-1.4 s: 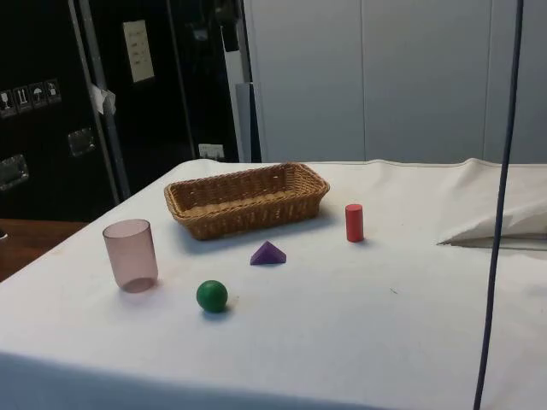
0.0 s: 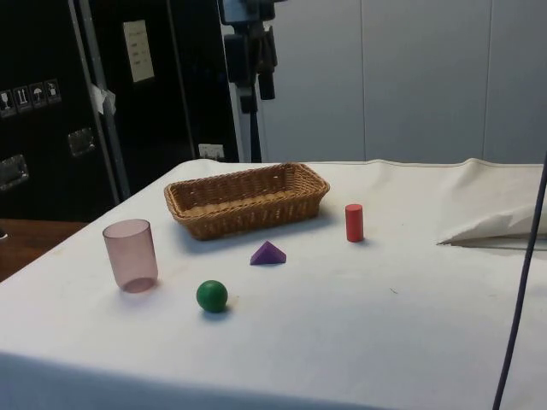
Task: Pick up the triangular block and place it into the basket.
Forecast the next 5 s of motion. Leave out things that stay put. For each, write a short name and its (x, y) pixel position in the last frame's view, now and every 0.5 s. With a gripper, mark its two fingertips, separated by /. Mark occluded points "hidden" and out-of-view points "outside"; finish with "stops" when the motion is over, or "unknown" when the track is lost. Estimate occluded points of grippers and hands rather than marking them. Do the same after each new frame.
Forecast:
purple triangular block: (268, 255) (268, 255) (268, 255) (268, 255) (268, 255) (268, 255) (268, 255) (268, 255) (269, 254) (264, 233) (258, 211)
black robot gripper: (250, 112)/(268, 98) (244, 122)/(262, 108) (241, 155)/(259, 138) (244, 186)/(260, 164) (251, 207)/(266, 184) (256, 229)/(270, 204) (261, 253)/(273, 226) (266, 264)/(273, 249) (268, 262)/(272, 253) (261, 241)/(267, 232) (256, 218)/(261, 210)

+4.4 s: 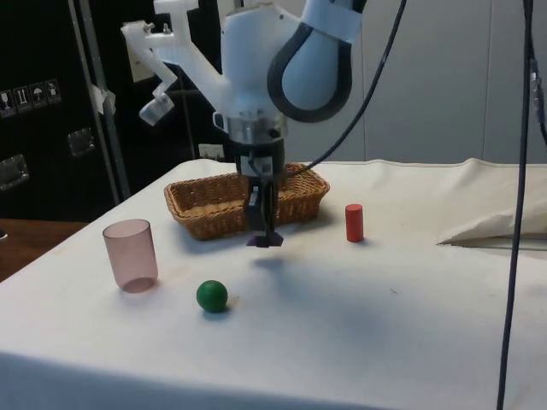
purple triangular block: (265, 237) (260, 215) (253, 192) (246, 168) (242, 157) (241, 160) (243, 172) (247, 187) (250, 193) (251, 194) (252, 197)
black robot gripper: (262, 246)/(268, 237) (257, 223)/(262, 214) (250, 199)/(255, 191) (242, 176)/(248, 168) (238, 163)/(244, 156) (238, 166)/(244, 159) (241, 178)/(245, 171) (244, 193)/(249, 186) (244, 203)/(251, 192) (240, 204)/(250, 186) (236, 194)/(248, 174)

